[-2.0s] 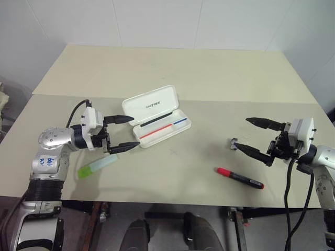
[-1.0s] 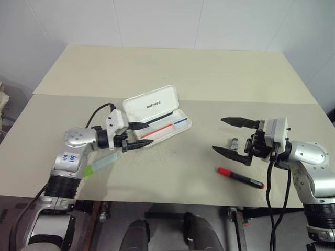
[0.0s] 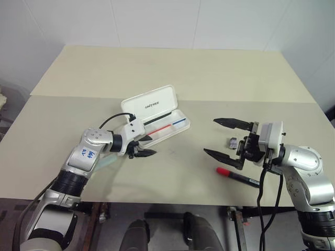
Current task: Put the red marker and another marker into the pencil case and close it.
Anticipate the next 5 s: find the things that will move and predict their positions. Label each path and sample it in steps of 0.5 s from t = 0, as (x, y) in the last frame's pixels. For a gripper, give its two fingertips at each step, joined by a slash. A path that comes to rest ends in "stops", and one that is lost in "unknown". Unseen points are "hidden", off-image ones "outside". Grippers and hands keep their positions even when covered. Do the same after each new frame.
white pencil case: (157, 116) (162, 119) (172, 129) (176, 138) (176, 137) (174, 137) (173, 137) (172, 137) (170, 138) stops
red and black marker: (240, 178) (240, 178) (243, 181) (243, 181) (242, 180) (240, 179) (239, 178) (238, 179) (229, 170) (208, 154) (186, 147)
green highlighter: (97, 166) (97, 166) (100, 166) (100, 166) hidden hidden (96, 168) (94, 168) (94, 168) (93, 169) (92, 170)
left gripper: (152, 139)/(157, 152) (153, 143)/(155, 147) (158, 153)/(160, 157) (159, 162)/(159, 166) (170, 158)/(170, 178) (166, 153)/(166, 178) (157, 144)/(156, 172) (137, 139)/(138, 167) (131, 137)/(132, 165) (128, 138)/(130, 165) (124, 140)/(128, 166)
right gripper: (213, 120)/(204, 149) (214, 118)/(204, 147) (215, 118)/(205, 147) (215, 118)/(205, 147) (215, 119)/(205, 148) (225, 134)/(217, 160) (241, 156)/(235, 179) (234, 170)/(230, 184) (222, 163)/(219, 169) (201, 147)/(200, 154) (179, 140)/(178, 149)

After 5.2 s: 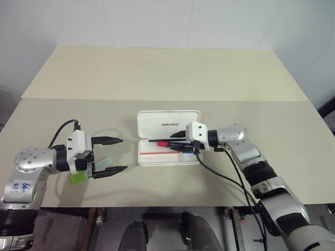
green highlighter: (91, 171) (91, 171) (91, 171) (92, 171) (95, 166) (110, 155) (140, 145) (163, 148) (167, 156) stops
left gripper: (123, 141)/(128, 167) (115, 144)/(121, 169) (96, 150)/(106, 173) (90, 163)/(99, 179) (96, 160)/(102, 170) (112, 150)/(116, 159) (142, 140)/(145, 150) (163, 143)/(166, 154) (169, 152)/(170, 162) (171, 148)/(170, 166) (172, 145)/(170, 169)
right gripper: (170, 136)/(170, 147) (177, 128)/(176, 154) (209, 133)/(208, 161) (220, 137)/(219, 166) (214, 135)/(214, 164) (207, 132)/(205, 161) (208, 134)/(204, 162) (214, 136)/(207, 165) (219, 135)/(209, 163) (219, 134)/(210, 162) (231, 134)/(217, 154)

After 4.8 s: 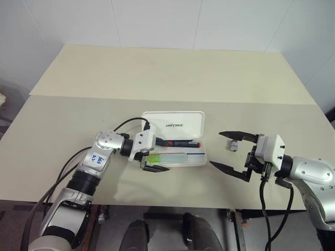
small gray eraser: (233, 145) (233, 145) (233, 145) (232, 145) (230, 141) (222, 140) (207, 148) (201, 153) (196, 157) stops
left gripper: (171, 145)/(170, 169) (172, 144)/(170, 169) (160, 134)/(160, 159) (151, 126)/(152, 152) (149, 124)/(152, 150) (148, 127)/(151, 153) (146, 131)/(149, 157) (145, 132)/(149, 158) (144, 132)/(149, 158) (142, 133)/(146, 156) (139, 135)/(142, 147)
right gripper: (219, 133)/(209, 161) (249, 136)/(228, 145) (247, 140)/(221, 143) (239, 140)/(220, 142) (231, 136)/(225, 137) (220, 135)/(216, 138) (201, 142)/(200, 150) (192, 144)/(191, 158) (184, 144)/(184, 168) (199, 137)/(197, 161) (219, 129)/(213, 153)

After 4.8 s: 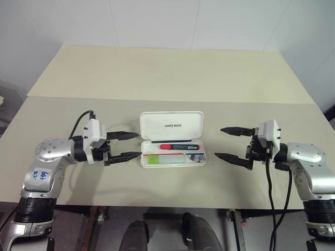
white pencil case: (173, 139) (173, 139) (173, 139) (174, 139) (176, 138) (175, 138) (175, 138) (177, 140) (178, 146) (179, 151) (179, 152)
left gripper: (139, 135)/(142, 153) (140, 135)/(140, 138) (141, 121)/(141, 123) (148, 109)/(149, 110) (168, 120)/(168, 123) (171, 115)/(172, 117) (156, 101)/(157, 103) (147, 105)/(148, 107) (161, 125)/(161, 127) (167, 138)/(167, 140) (171, 142)/(172, 145)
right gripper: (220, 130)/(214, 154) (218, 128)/(211, 151) (215, 128)/(207, 151) (213, 128)/(204, 151) (215, 123)/(206, 146) (218, 122)/(209, 145) (222, 123)/(213, 147) (225, 123)/(215, 148) (223, 124)/(214, 149) (221, 124)/(213, 150) (222, 122)/(213, 147)

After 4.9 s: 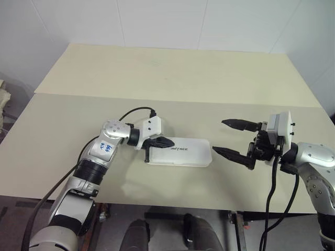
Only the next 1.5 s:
left gripper: (174, 143)/(174, 145) (160, 137)/(163, 146) (147, 132)/(152, 147) (135, 126)/(142, 147)
right gripper: (221, 121)/(212, 147) (225, 123)/(215, 147) (229, 125)/(219, 147) (233, 128)/(222, 149)

